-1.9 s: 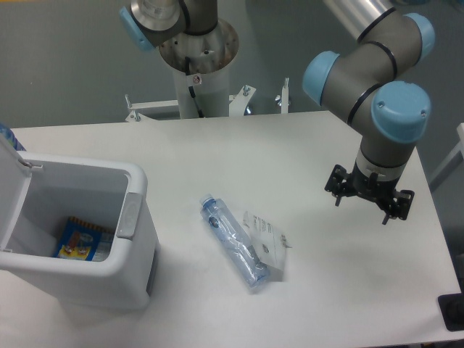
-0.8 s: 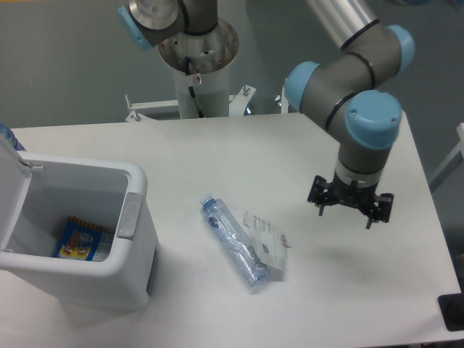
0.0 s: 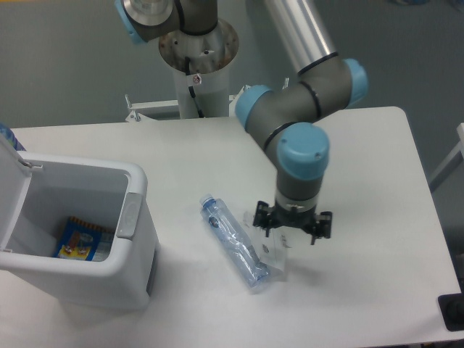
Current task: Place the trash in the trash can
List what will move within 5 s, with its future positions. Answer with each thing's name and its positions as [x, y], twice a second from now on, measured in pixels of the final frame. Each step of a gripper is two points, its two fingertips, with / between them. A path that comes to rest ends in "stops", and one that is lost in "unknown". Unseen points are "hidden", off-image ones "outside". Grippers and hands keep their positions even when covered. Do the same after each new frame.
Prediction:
white plastic wrapper: [266, 244] [266, 244] [266, 244] [266, 244] [268, 247] [279, 256] [292, 266] [309, 276] [310, 279] [268, 268] [190, 243]
gripper: [309, 240]/[268, 233] [285, 244]/[245, 236] [280, 249]/[244, 244] [276, 256]/[250, 254] [269, 254]/[257, 253] [273, 250]/[270, 250] [283, 251]/[283, 251] [315, 266]/[315, 266] [316, 264]/[316, 264] [271, 252]/[271, 252] [184, 224]/[184, 224]

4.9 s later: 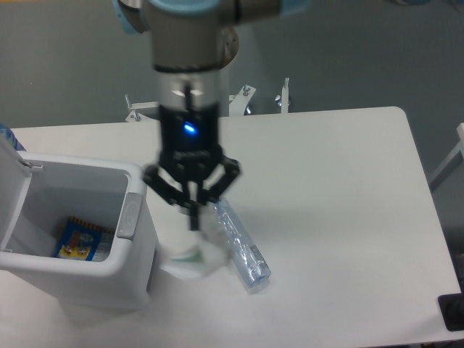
white plastic wrapper: [199, 246] [118, 222] [100, 228] [103, 239] stops
gripper: [196, 227]/[196, 227] [109, 202]/[109, 202] [49, 190]/[36, 187] [101, 198]/[45, 189] [281, 240]/[228, 245] [311, 261]/[266, 271] [311, 259]/[269, 269] [289, 272]/[248, 280] [274, 266]/[234, 273] [277, 264]/[238, 274] [275, 267]/[236, 277]

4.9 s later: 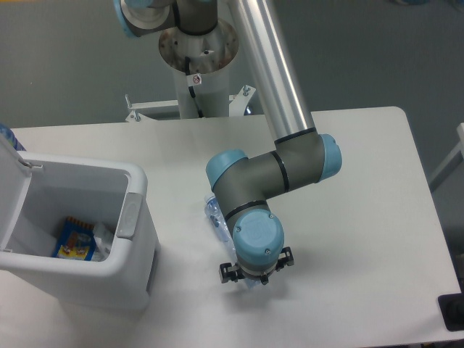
clear plastic bottle: [235, 243] [237, 243] [239, 243] [241, 244] [252, 246] [257, 252] [245, 251] [218, 237] [167, 231] [108, 236] [86, 242]
gripper: [275, 267]/[237, 277] [270, 269]/[240, 277] [268, 271]/[243, 279] [266, 273]/[246, 280] [282, 276]/[261, 284] [294, 281]/[271, 288] [286, 276]/[257, 278] [258, 259]/[225, 255] [206, 250]/[169, 240] [122, 258]/[82, 246] [96, 277]/[54, 264]

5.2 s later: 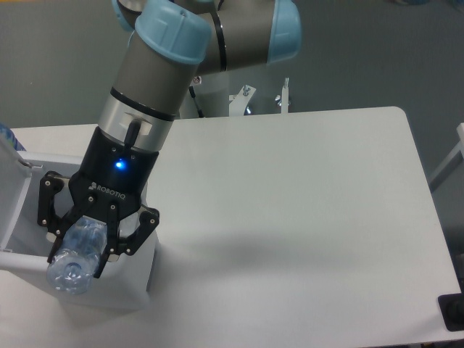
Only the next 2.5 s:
clear plastic bottle: [81, 245] [97, 238] [107, 236] stops
gripper: [94, 273]/[52, 260] [115, 260]/[47, 240] [201, 263]/[135, 254] [299, 261]/[240, 259] [340, 250]/[287, 247] [362, 232]/[313, 223]

